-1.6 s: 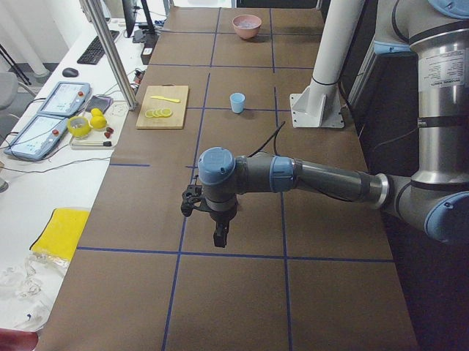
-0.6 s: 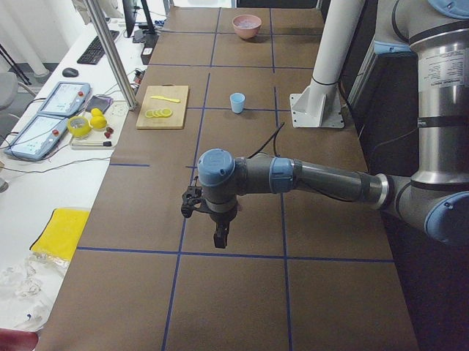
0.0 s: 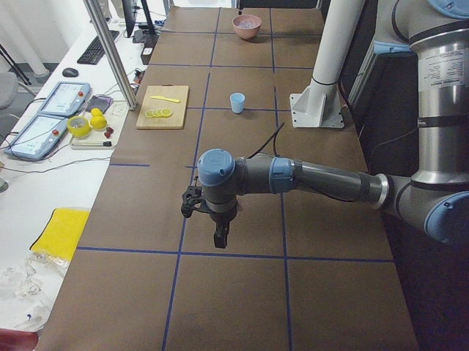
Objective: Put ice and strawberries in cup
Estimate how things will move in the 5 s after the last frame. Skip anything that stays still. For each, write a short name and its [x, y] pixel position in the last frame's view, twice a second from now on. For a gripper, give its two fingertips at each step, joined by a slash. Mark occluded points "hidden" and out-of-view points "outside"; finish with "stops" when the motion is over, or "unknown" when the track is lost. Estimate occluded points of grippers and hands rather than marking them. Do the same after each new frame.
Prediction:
clear ice cube: [242, 25] [242, 25] [242, 25] [242, 25] [242, 25] [242, 25] [238, 26] [231, 29] [224, 32] [224, 59] [228, 77]
right gripper: [240, 15]/[241, 13] [240, 18]/[242, 16] [241, 21]/[243, 19] [242, 24]/[244, 22] [242, 24]/[243, 23] [241, 24]/[243, 23] [237, 26]/[238, 25] [230, 28]/[231, 28] [224, 32]/[225, 31] [224, 59]/[225, 58] [228, 77]/[229, 76]

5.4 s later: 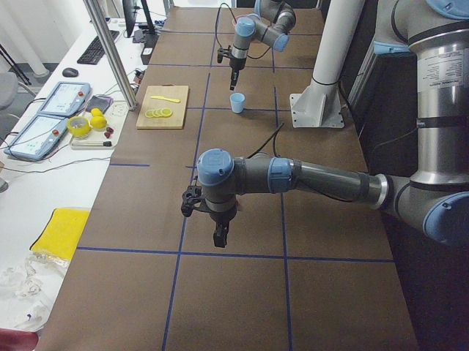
right gripper: [232, 90]/[233, 89] [234, 93]/[235, 92] [233, 93]/[234, 91] [233, 93]/[234, 90] [231, 78]/[233, 76] [231, 53]/[233, 50] [237, 22]/[239, 20] [242, 16]/[244, 13] [244, 17]/[248, 16] [244, 19]/[251, 20] [243, 21]/[254, 23]

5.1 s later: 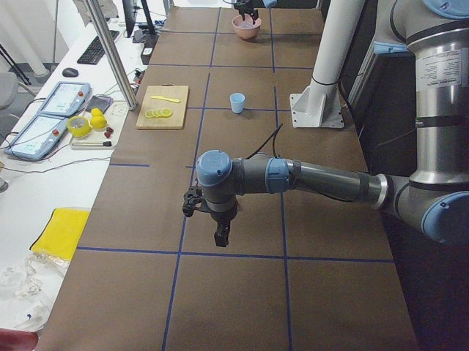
right gripper: [243, 21]/[254, 24] [245, 23]/[253, 25] [245, 24]/[251, 25] [244, 22]/[249, 23] [240, 21]/[244, 22] [234, 21]/[236, 21] [230, 33]/[231, 32] [231, 50]/[233, 49] [234, 68]/[236, 67] [238, 86]/[239, 86] [238, 93]/[239, 92]

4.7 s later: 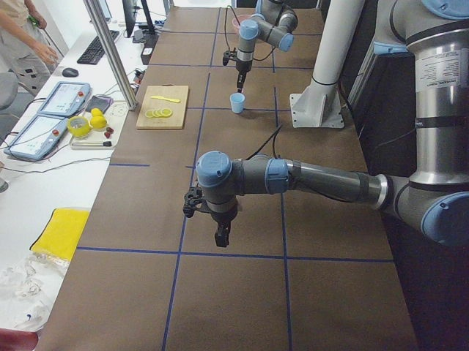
black computer mouse: [70, 72] [75, 72] [80, 71] stops
right gripper: [239, 93]/[240, 92] [237, 93]/[239, 91] [235, 93]/[237, 90] [234, 81]/[236, 78] [234, 53]/[235, 50] [234, 30]/[236, 27] [242, 24]/[243, 22] [249, 19]/[250, 17] [250, 20]/[251, 18] stops

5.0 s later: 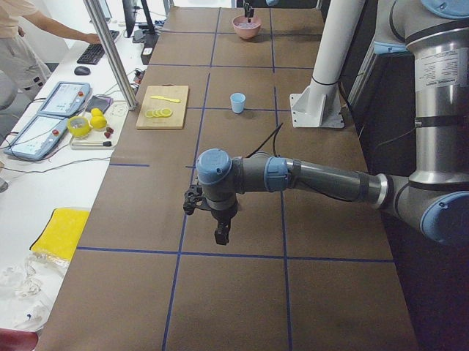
right gripper: [248, 23]/[250, 21] [248, 23]/[250, 22] [248, 24]/[249, 23] [244, 21]/[246, 20] [239, 16]/[241, 15] [236, 35]/[238, 34] [234, 63]/[235, 62] [232, 86]/[234, 85] [236, 93]/[237, 92] [237, 96]/[238, 95] [235, 96]/[236, 94]

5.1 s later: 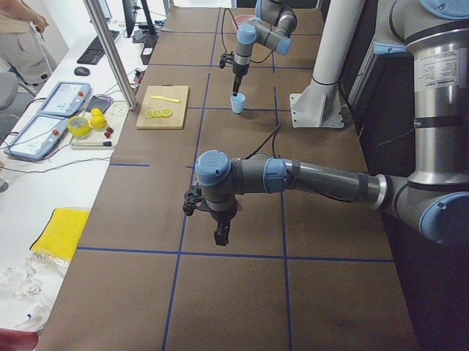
left gripper: [221, 245]/[223, 230] [215, 239]/[218, 225] [202, 228]/[206, 214] [191, 216]/[197, 204] [191, 209]/[196, 196] [193, 203]/[198, 191] [207, 208]/[212, 196] [222, 212]/[225, 201] [229, 212]/[232, 203] [231, 211]/[234, 203] [234, 209]/[236, 203]
right gripper: [234, 97]/[236, 94] [222, 77]/[224, 74] [216, 52]/[217, 49] [215, 37]/[215, 34] outside outside outside outside outside outside outside

